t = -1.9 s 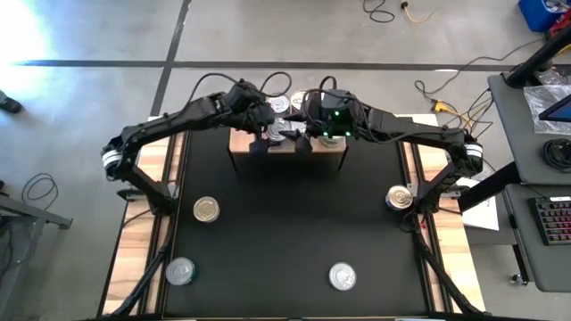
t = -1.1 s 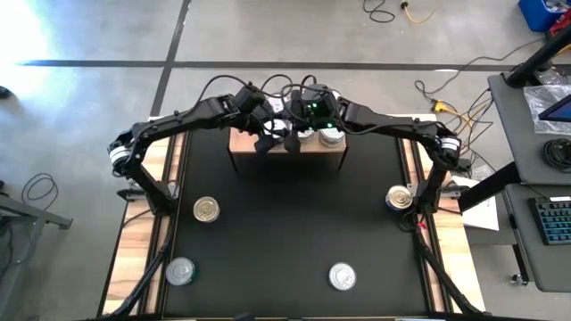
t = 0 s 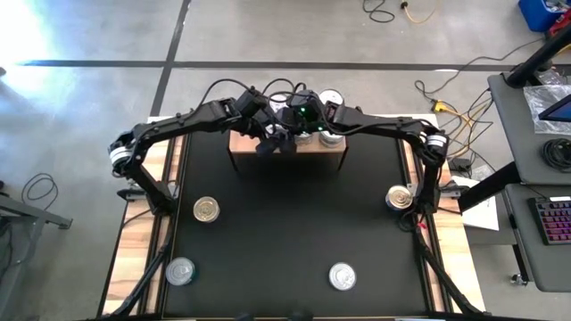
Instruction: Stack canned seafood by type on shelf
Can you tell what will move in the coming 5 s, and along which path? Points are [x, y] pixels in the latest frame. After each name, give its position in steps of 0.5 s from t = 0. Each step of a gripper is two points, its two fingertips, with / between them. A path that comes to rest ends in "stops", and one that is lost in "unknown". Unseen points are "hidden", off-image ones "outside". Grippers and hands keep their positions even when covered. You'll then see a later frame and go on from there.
silver-lidded can: [277, 132] [276, 133] [274, 134] [273, 134] [273, 135] [273, 135] [272, 133] [272, 132] [271, 132] [258, 126] [252, 122]
left gripper: [273, 144]/[277, 121] [273, 144]/[277, 121] [270, 145]/[276, 122] [268, 145]/[274, 123] [265, 146]/[272, 123] [261, 138]/[266, 125] [257, 121]/[262, 116] [259, 121]/[264, 117] [273, 131]/[277, 126] [258, 127]/[262, 123] [250, 121]/[254, 116]
right gripper: [267, 136]/[269, 117] [268, 136]/[271, 118] [269, 138]/[271, 119] [269, 139]/[271, 120] [269, 139]/[272, 120] [271, 139]/[274, 122] [269, 137]/[272, 120] [274, 116]/[278, 100] [298, 102]/[302, 86] [299, 104]/[303, 88] [300, 111]/[304, 95]

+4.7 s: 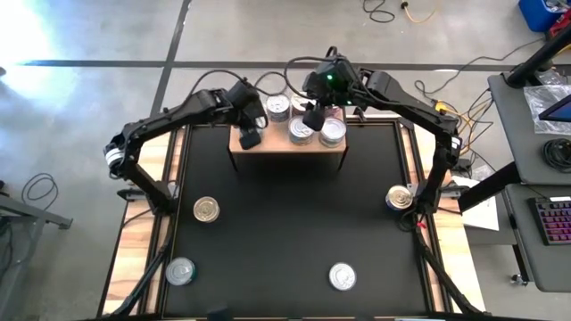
silver-lidded can: [252, 124] [252, 121] [251, 117] [251, 116] [251, 114] [252, 112] stops
left gripper: [252, 126]/[256, 121] [248, 118]/[252, 113] [244, 109]/[249, 105] [241, 106]/[246, 101] [239, 104]/[243, 100] [236, 103]/[241, 99] [234, 102]/[239, 97] [216, 137]/[220, 132] [199, 178]/[202, 173] [201, 206]/[204, 202] [207, 209]/[211, 205]
right gripper: [300, 105]/[303, 89] [301, 115]/[304, 99] [302, 125]/[304, 108] [302, 129]/[304, 112] [301, 129]/[304, 112] [301, 129]/[304, 112] [300, 130]/[304, 113] [288, 146]/[292, 128] [277, 167]/[281, 148] [284, 194]/[287, 176] [310, 206]/[310, 185]

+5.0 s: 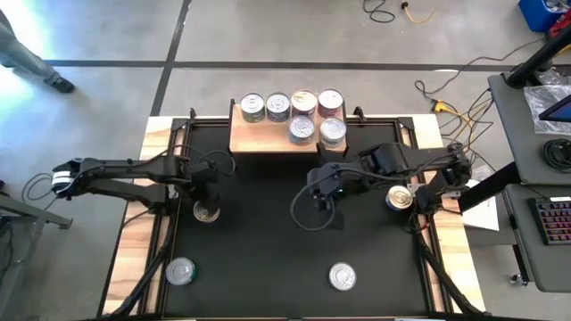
gold-lidded can: [206, 210] [221, 217] [231, 222] [233, 223] [242, 222] [254, 220] [260, 219] stops
left gripper: [207, 209]/[211, 205] [221, 216]/[225, 213] [230, 222]/[234, 218] [231, 223]/[234, 219] [235, 223]/[238, 219] [241, 224]/[244, 219] [217, 237]/[221, 232] [209, 241]/[214, 236] [214, 244]/[221, 235] [218, 242]/[227, 229] [222, 239]/[232, 222]
right gripper: [310, 206]/[310, 185] [327, 212]/[324, 190] [339, 215]/[334, 193] [342, 217]/[336, 195] [338, 219]/[333, 196] [330, 220]/[325, 197] [325, 224]/[321, 198] [305, 225]/[303, 197] [283, 230]/[282, 202] [278, 236]/[281, 209] [278, 242]/[285, 215]

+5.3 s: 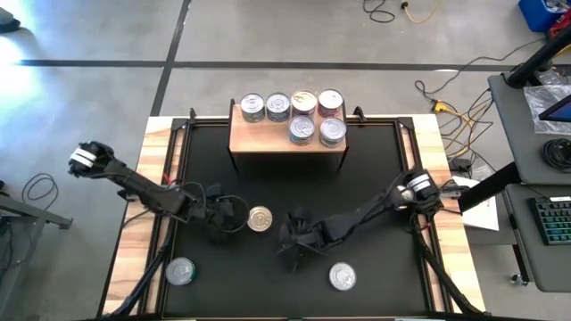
gold-lidded can: [260, 219] [260, 219] [260, 222] [261, 226] [262, 229] [261, 230] [260, 232] [262, 232] [263, 214] [261, 172] [252, 149]
left gripper: [225, 237]/[236, 218] [240, 230]/[249, 207] [247, 232]/[255, 208] [252, 237]/[260, 213] [256, 242]/[264, 217] [255, 242]/[263, 218] [254, 245]/[262, 220] [238, 241]/[248, 214] [211, 222]/[218, 194] [193, 184]/[194, 161] [187, 182]/[189, 162]
right gripper: [277, 245]/[288, 219] [268, 241]/[281, 222] [263, 239]/[279, 223] [259, 239]/[277, 224] [255, 238]/[275, 225] [252, 238]/[273, 223] [252, 240]/[272, 224] [253, 241]/[274, 224] [255, 224]/[275, 205] [252, 183]/[274, 166] [243, 160]/[265, 144]

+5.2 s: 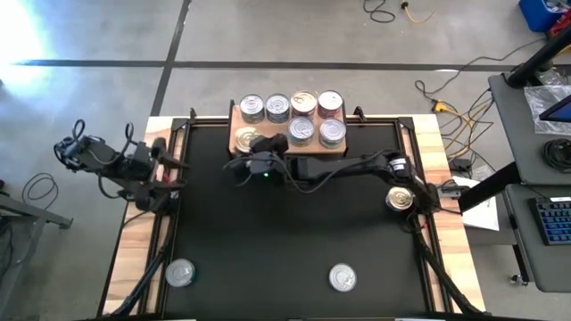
left gripper: [186, 185]/[189, 166] [197, 176]/[198, 162] [217, 165]/[214, 153] [228, 156]/[230, 142] [230, 143]/[238, 125] [241, 144]/[247, 127] [243, 143]/[249, 127] [243, 142]/[250, 126] [242, 142]/[249, 125] [240, 143]/[246, 126] [234, 148]/[241, 130]

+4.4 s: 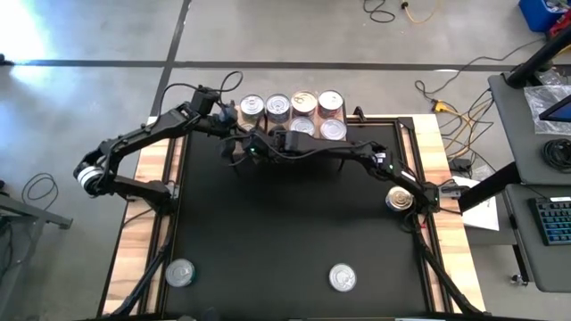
left gripper: [241, 142]/[247, 125] [235, 147]/[242, 129] [230, 151]/[236, 133] [217, 174]/[225, 156] [191, 223]/[205, 206] [166, 272]/[185, 256] [167, 282]/[189, 266] [168, 284]/[191, 267] [171, 285]/[191, 266] [172, 286]/[187, 264] [173, 286]/[183, 261]
right gripper: [236, 143]/[258, 126] [237, 145]/[258, 126] [239, 147]/[257, 126] [240, 155]/[258, 133] [243, 173]/[261, 150] [245, 192]/[263, 167] [264, 260]/[279, 233] [277, 291]/[288, 261] [292, 256]/[295, 232] [295, 239]/[297, 215] [298, 222]/[299, 198]

